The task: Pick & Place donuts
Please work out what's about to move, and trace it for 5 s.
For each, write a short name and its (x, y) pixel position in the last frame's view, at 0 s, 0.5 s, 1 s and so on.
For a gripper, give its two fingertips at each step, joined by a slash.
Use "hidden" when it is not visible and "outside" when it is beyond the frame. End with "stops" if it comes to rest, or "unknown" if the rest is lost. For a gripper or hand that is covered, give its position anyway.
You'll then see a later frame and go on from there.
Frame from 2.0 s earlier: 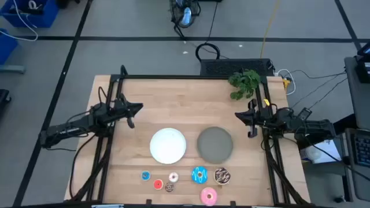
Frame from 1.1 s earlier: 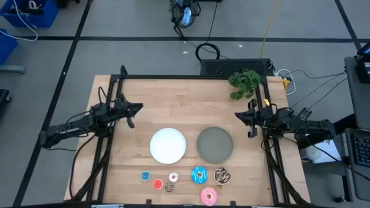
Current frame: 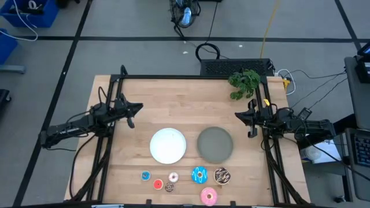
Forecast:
robot's left gripper: (144, 104)/(144, 105) (144, 104)/(144, 105) (144, 104)/(144, 105) (144, 104)/(144, 105) (144, 104)/(144, 105) (144, 104)/(144, 105) (143, 104)/(144, 105) (144, 109)/(144, 110) (149, 118)/(149, 120) (146, 153)/(146, 155) (146, 168)/(146, 171)

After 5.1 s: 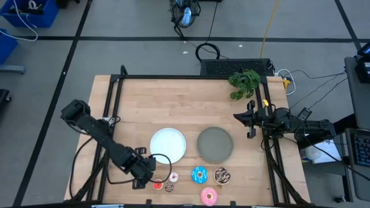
robot's left gripper: (147, 169)/(147, 173) (147, 173)/(146, 183) (147, 177)/(146, 187) (146, 177)/(146, 186) (147, 176)/(146, 186) (147, 177)/(147, 180) (148, 177)/(148, 178) (166, 151)/(165, 152) (171, 139)/(170, 140) (168, 140)/(168, 141) (171, 135)/(169, 143)

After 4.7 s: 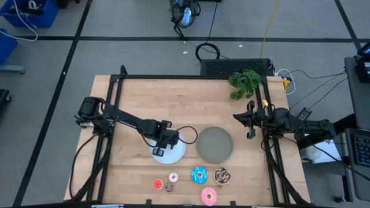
robot's left gripper: (169, 138)/(167, 143) (172, 135)/(170, 144) (177, 147)/(175, 154) (164, 166)/(164, 167) (166, 172)/(165, 172) (168, 176)/(168, 176) (165, 181)/(164, 182) (163, 183)/(163, 184) (164, 182)/(163, 183) (162, 186)/(162, 187) (162, 186)/(160, 196)

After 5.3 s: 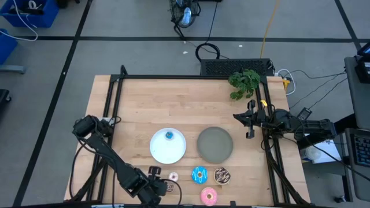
robot's left gripper: (161, 188)/(159, 197) (160, 188)/(158, 196) (159, 186)/(158, 193) (159, 185)/(158, 193) (158, 186)/(157, 190) (157, 186)/(156, 187) (156, 167)/(156, 169) (163, 153)/(163, 155) (161, 146)/(161, 147) (161, 146)/(160, 151) (165, 144)/(164, 153)

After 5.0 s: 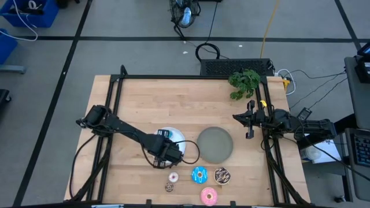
robot's left gripper: (165, 144)/(164, 153) (172, 162)/(171, 168) (175, 174)/(175, 174) (176, 175)/(176, 176) (179, 178)/(179, 178) (181, 173)/(179, 178) (176, 170)/(174, 176) (177, 172)/(174, 178) (178, 172)/(175, 179) (176, 172)/(173, 178) (174, 175)/(173, 177)

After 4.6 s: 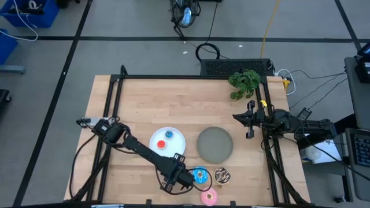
robot's left gripper: (176, 172)/(173, 178) (174, 176)/(174, 177) (176, 172)/(176, 172) (177, 151)/(177, 151) (176, 141)/(176, 142) (176, 142)/(175, 147) (178, 136)/(176, 146) (178, 140)/(178, 141) (181, 135)/(179, 146) (179, 132)/(177, 146) (174, 147)/(174, 153)

